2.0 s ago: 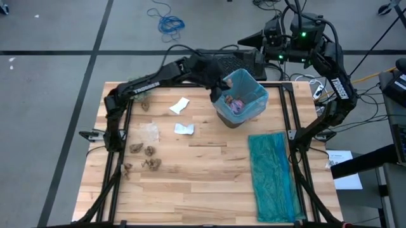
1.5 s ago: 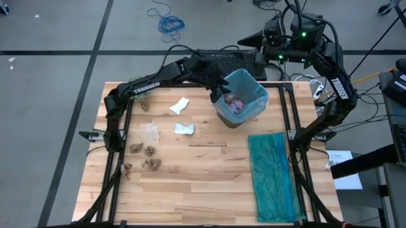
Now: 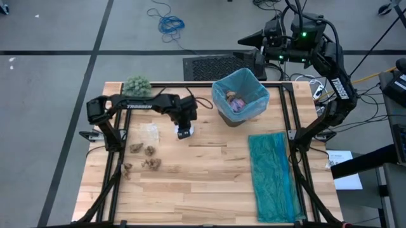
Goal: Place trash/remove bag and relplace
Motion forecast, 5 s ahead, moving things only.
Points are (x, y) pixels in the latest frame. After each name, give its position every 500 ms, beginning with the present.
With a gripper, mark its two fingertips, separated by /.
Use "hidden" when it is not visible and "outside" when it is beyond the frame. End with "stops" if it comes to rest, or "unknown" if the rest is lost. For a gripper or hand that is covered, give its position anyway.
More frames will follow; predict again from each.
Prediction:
creased white paper: (184, 129) (184, 129) (184, 129) (185, 128) (180, 120) (203, 106) (226, 91) (237, 87) (238, 92) (240, 96) (241, 98)
robot's left gripper: (187, 125)/(188, 131) (185, 128)/(186, 134) (190, 131)/(191, 137) (190, 132)/(190, 132) (187, 121)/(187, 121) (205, 84)/(205, 84) (233, 77)/(233, 77) (239, 86)/(239, 86) (238, 83)/(240, 86) (223, 76)/(225, 81) (162, 85)/(167, 90)
robot's right gripper: (233, 52)/(238, 42) (233, 50)/(237, 40) (233, 50)/(237, 40) (235, 59)/(237, 55) (234, 81)/(234, 81) (236, 81)/(236, 81) (250, 77)/(250, 77) stops

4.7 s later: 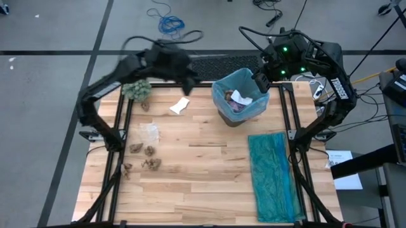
robot's left gripper: (198, 75)/(201, 81) (163, 87)/(167, 92) (171, 97)/(171, 97) (174, 107)/(178, 111) (174, 110)/(179, 116) (178, 112)/(181, 115) (180, 115)/(180, 115) (185, 111)/(186, 112) (184, 112)/(187, 117) (184, 115)/(185, 117) (185, 111)/(185, 111)
robot's right gripper: (252, 77)/(252, 77) (251, 78)/(251, 78) (247, 97)/(247, 97) stops

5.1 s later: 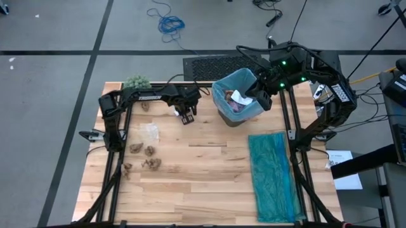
white paper slip: (181, 110) hidden (217, 73) (237, 82) (241, 96) stops
robot's left gripper: (185, 110)/(185, 110) (188, 99)/(188, 99) (210, 74)/(210, 74) (234, 80)/(234, 80) (233, 90)/(234, 91) (199, 86)/(200, 86) (166, 104)/(166, 104) (148, 109)/(148, 109) (144, 107)/(147, 107) (145, 109)/(150, 110) (162, 114)/(162, 114)
robot's right gripper: (245, 94)/(245, 94) (243, 90)/(243, 90) (242, 81)/(242, 81) (238, 78)/(238, 78) stops

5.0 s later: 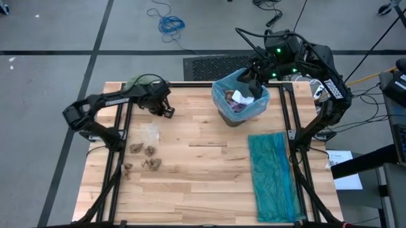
crumpled brown paper: hidden hidden (213, 65) (232, 84) (231, 92) stops
crumpled brown paper: (150, 151) (150, 151) (150, 151) (150, 151) (150, 151) (150, 151) (150, 151) (150, 151) (151, 151) (156, 152) (161, 154)
robot's left gripper: (162, 113)/(163, 114) (184, 85)/(184, 85) (218, 73)/(218, 73) (229, 84)/(231, 86) (216, 88)/(216, 89) (163, 108)/(163, 108) (141, 139)/(141, 139) (131, 147)/(131, 147) (139, 147)/(139, 147) (159, 150)/(159, 150) (156, 137)/(156, 137)

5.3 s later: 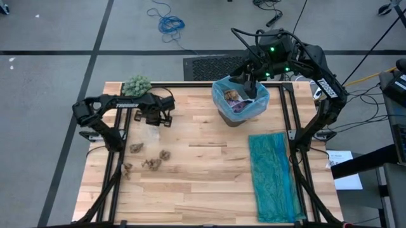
clear plastic wrapper: (150, 132) (169, 131) (171, 131) (173, 131) (175, 131) (175, 131) (175, 131) (175, 131) hidden hidden hidden
robot's left gripper: (155, 124)/(155, 124) (175, 125)/(175, 125) (191, 113)/(191, 113) (162, 108)/(162, 108) (156, 123)/(156, 123) (161, 132)/(161, 132) (163, 134)/(163, 134) stops
robot's right gripper: (229, 80)/(230, 76) (229, 80)/(229, 77) (228, 81)/(229, 78) (214, 99)/(214, 96) (188, 117)/(188, 115) (185, 126)/(184, 124) (185, 132)/(186, 130) (182, 136)/(183, 132) (178, 137)/(179, 128) (180, 134)/(180, 132) (183, 131)/(183, 131)

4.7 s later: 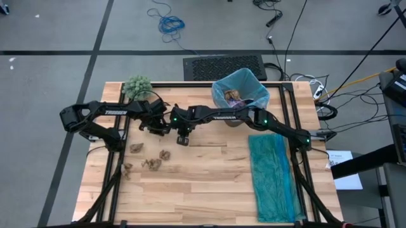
crumpled brown paper: (232, 95) (232, 95) (232, 95) (237, 97) hidden hidden hidden (240, 98) stops
clear plastic wrapper: hidden hidden hidden hidden hidden hidden hidden (202, 79) (213, 79) (226, 73) (240, 91)
robot's left gripper: (163, 136)/(163, 136) (165, 133)/(165, 133) (156, 123)/(156, 123) (150, 119)/(150, 119) (150, 117)/(150, 117) (150, 113)/(150, 113) (150, 136)/(150, 136) (155, 146)/(156, 146) (160, 153)/(165, 158) (162, 157)/(166, 162) (163, 157)/(164, 158)
robot's right gripper: (181, 133)/(181, 133) (186, 131)/(186, 131) (184, 136)/(185, 130) (185, 139)/(186, 131) (188, 136)/(188, 136) (190, 102)/(190, 102) (205, 82)/(205, 82) (207, 82)/(207, 82) (226, 74)/(226, 74) (233, 77)/(235, 75) (230, 89)/(236, 85)

